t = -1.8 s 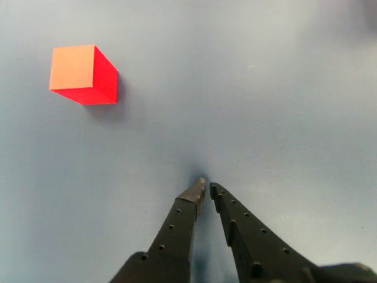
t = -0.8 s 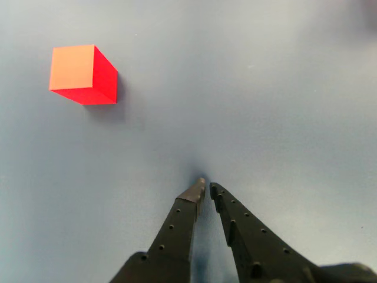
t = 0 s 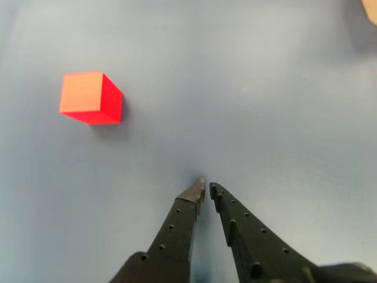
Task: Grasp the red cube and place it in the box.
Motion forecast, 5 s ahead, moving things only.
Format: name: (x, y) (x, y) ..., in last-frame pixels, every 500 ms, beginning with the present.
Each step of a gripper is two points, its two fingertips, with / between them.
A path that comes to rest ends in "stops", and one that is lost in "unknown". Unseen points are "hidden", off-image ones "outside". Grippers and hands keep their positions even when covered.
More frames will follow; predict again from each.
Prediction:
red cube: (92, 99) (105, 157) (140, 174) (174, 144) (186, 139) (187, 145) (188, 154) (182, 164) (169, 171) (168, 182) (180, 183)
black gripper: (201, 179)/(213, 184) (201, 179)/(213, 184) (200, 179)/(213, 184) (190, 178)/(213, 184) (153, 177)/(213, 184) (129, 181)/(213, 184) (110, 185)/(213, 184) stops

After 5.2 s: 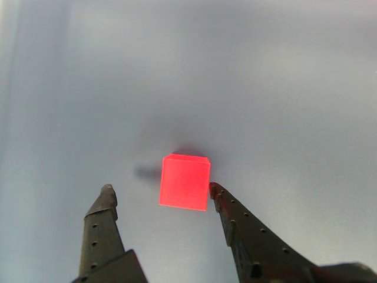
red cube: (185, 182) (187, 186) (188, 188) stops
black gripper: (108, 186)/(213, 184) (109, 185)/(213, 184) (115, 184)/(213, 184) (121, 183)/(213, 184) (140, 180)/(213, 184) (163, 176)/(214, 184) stops

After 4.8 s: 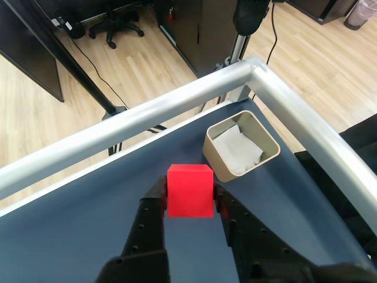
red cube: (190, 190) (190, 190) (190, 190) (190, 190) (189, 191) (189, 194) (188, 197) (199, 198) (203, 200) (206, 201) (242, 184)
black gripper: (163, 176)/(214, 184) (163, 176)/(214, 184) (163, 176)/(214, 184) (163, 176)/(214, 184) (160, 177)/(214, 184) (153, 178)/(213, 184) (146, 178)/(213, 184) (96, 190)/(213, 184) (86, 192)/(213, 184) (160, 180)/(213, 184) (197, 179)/(213, 184)

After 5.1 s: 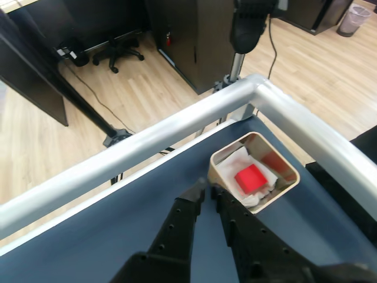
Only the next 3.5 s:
red cube: (251, 179) (308, 157) hidden hidden hidden hidden hidden hidden

